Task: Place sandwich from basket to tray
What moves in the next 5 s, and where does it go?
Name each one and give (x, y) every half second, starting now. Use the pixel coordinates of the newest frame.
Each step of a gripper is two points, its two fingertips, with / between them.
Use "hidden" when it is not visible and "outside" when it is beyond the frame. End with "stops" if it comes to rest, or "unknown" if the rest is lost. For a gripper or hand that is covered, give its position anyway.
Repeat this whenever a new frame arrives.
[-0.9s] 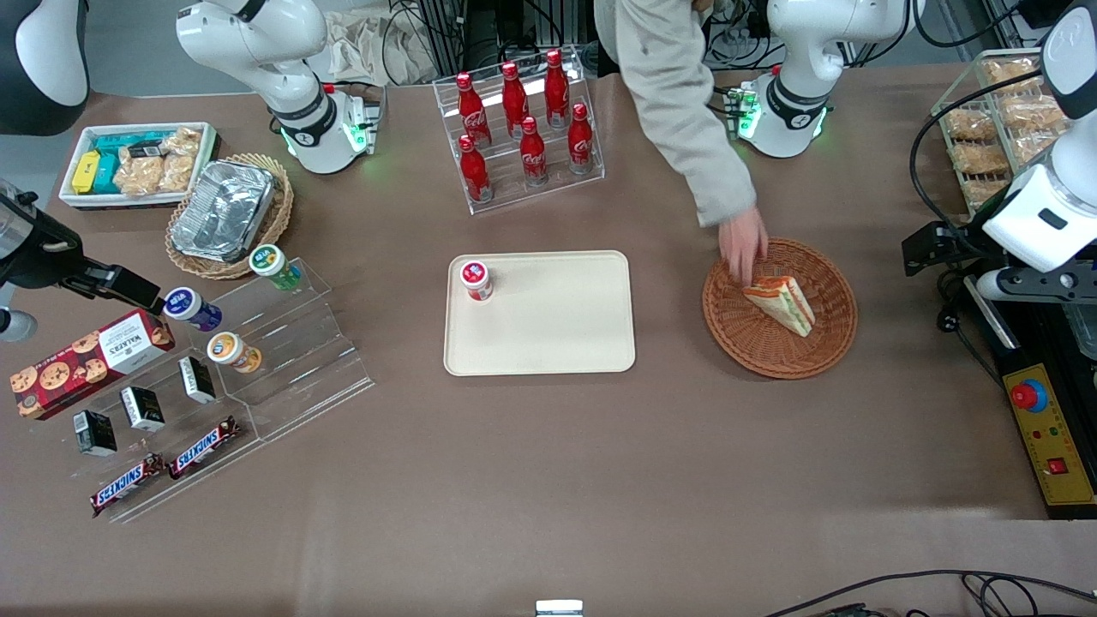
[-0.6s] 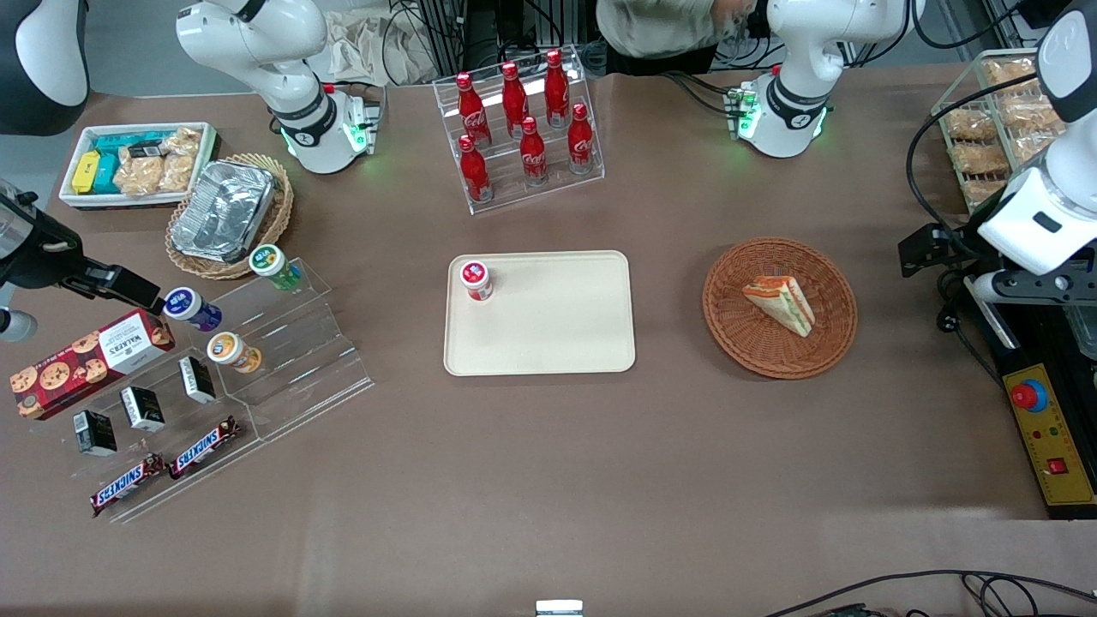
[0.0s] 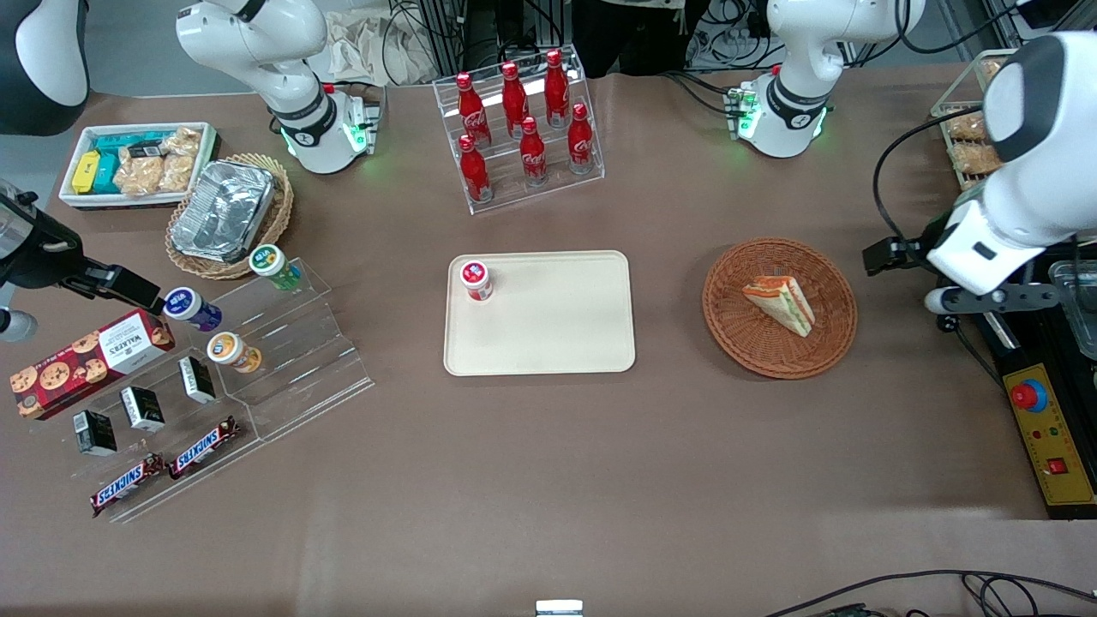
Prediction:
wrapped triangular sandwich: (782, 303) (782, 303) (782, 303) (782, 303) (782, 303) (782, 303) (784, 301) (806, 294) (833, 286) (834, 280) (788, 278)
gripper: (871, 270)/(933, 267) (823, 265)/(875, 259) (796, 270)/(841, 255) (781, 289)/(817, 263) (772, 299)/(805, 273) (771, 301)/(794, 282) (780, 301)/(789, 292) (803, 290)/(810, 284) (842, 272)/(851, 268) (834, 262)/(844, 261) (787, 252)/(797, 251)

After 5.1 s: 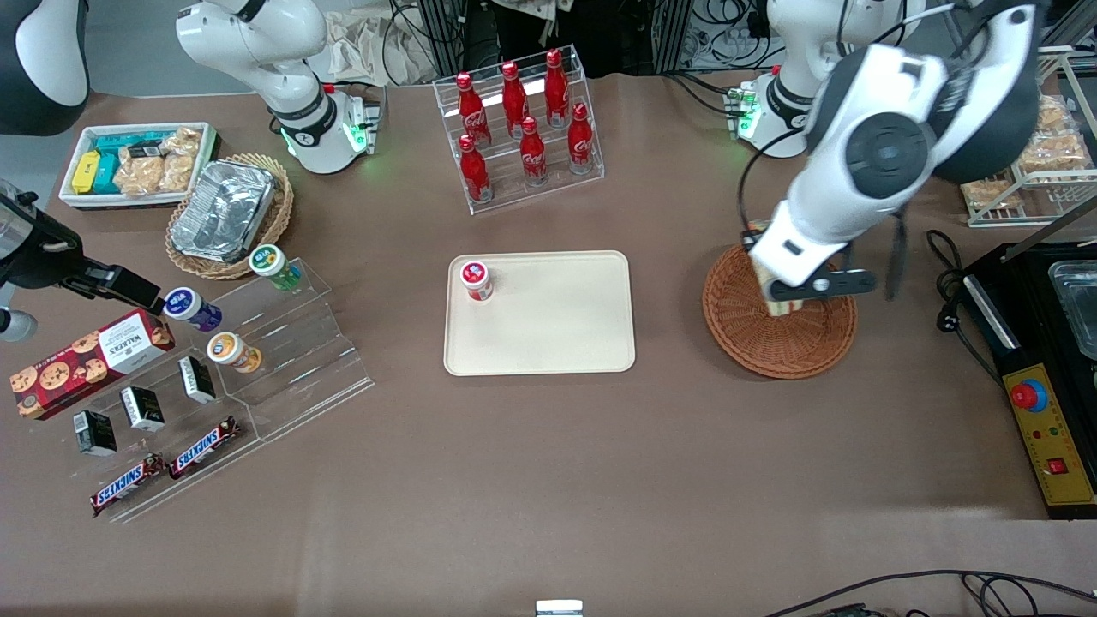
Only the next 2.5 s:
wrapped triangular sandwich: (778, 278) (725, 293) (671, 308) (625, 318) (614, 333) (614, 336)
gripper: (772, 252)/(782, 251) (733, 262)/(742, 261) (670, 284)/(679, 285) (615, 293)/(623, 294) (610, 308)/(618, 308) (607, 306)/(643, 309)

